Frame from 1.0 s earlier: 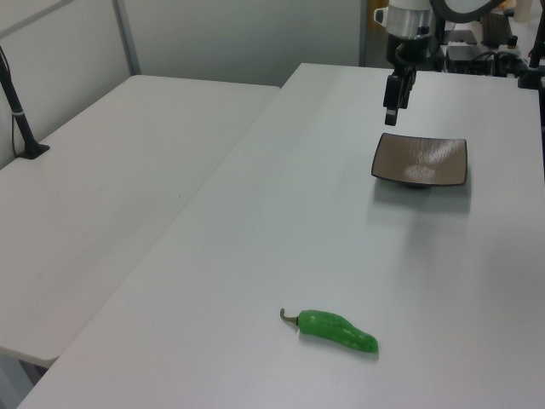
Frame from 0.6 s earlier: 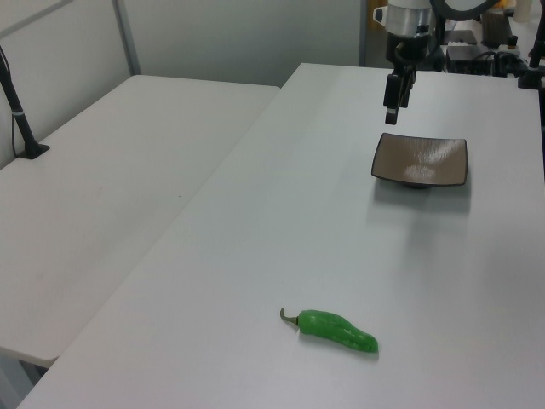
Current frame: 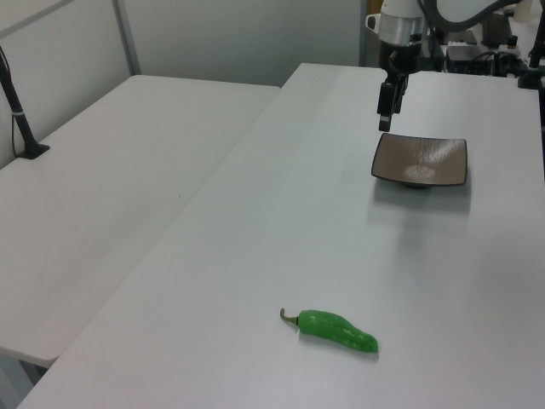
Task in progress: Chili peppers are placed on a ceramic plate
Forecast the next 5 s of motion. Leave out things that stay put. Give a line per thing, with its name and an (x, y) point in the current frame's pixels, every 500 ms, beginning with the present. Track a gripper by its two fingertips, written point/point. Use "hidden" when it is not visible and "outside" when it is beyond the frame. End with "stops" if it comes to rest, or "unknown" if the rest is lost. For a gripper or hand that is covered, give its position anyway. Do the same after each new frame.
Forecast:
green chili pepper: (335, 330) (335, 330) (335, 330) (335, 330) (335, 330) (335, 330) (335, 330) (335, 330) (334, 330) (331, 329) (325, 322)
gripper: (396, 114)/(385, 132) (389, 120)/(379, 137) (386, 118)/(375, 135) (372, 141)/(357, 157) (352, 189)/(333, 203) (345, 236)/(326, 253) (342, 275)/(320, 296) (344, 291)/(323, 315) (345, 305)/(325, 330) (331, 321)/(322, 331) (326, 316)/(318, 326)

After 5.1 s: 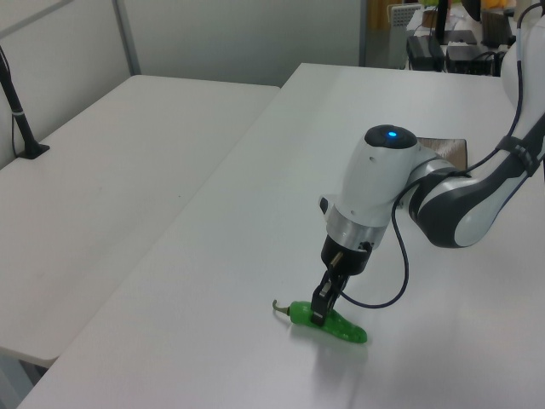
green chili pepper: (324, 321) (340, 271) (367, 199) (384, 158) (404, 136) (426, 132) (429, 165) stops
gripper: (325, 314)/(317, 324) (336, 268)/(333, 279) (362, 194)/(363, 204) (375, 149)/(376, 159) (403, 128)/(405, 137) (423, 128)/(424, 137) (424, 121)/(428, 141) (415, 112)/(412, 128) (393, 93)/(385, 108) (395, 89)/(389, 103) (411, 90)/(408, 107)

